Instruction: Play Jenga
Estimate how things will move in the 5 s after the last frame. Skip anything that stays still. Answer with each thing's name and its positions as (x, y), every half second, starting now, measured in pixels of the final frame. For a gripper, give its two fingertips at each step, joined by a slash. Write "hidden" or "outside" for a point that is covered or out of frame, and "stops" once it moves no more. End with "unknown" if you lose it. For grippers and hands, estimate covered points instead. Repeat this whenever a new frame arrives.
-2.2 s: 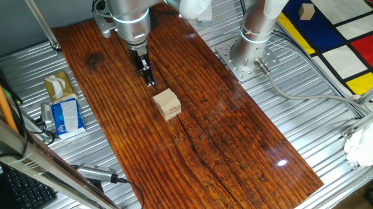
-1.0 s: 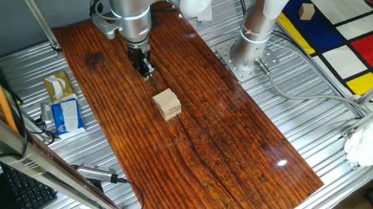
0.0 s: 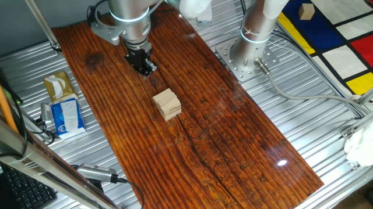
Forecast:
gripper: (144, 77)/(144, 77) (144, 77)/(144, 77) (144, 80)/(144, 80) (145, 83)/(145, 83) (145, 84)/(145, 84) (146, 85)/(146, 85) (146, 86)/(146, 86) (146, 86)/(146, 86) (147, 87)/(147, 87) (148, 88)/(148, 88) (150, 88)/(146, 90)

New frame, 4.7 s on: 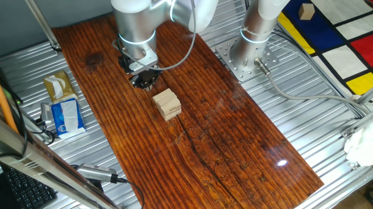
gripper: (148, 89)/(148, 89) (150, 88)/(146, 91) (151, 89)/(147, 92) (152, 90)/(147, 92) (152, 92)/(148, 94) (153, 92)/(148, 94) (154, 91)/(146, 95) (155, 93)/(147, 97) stops

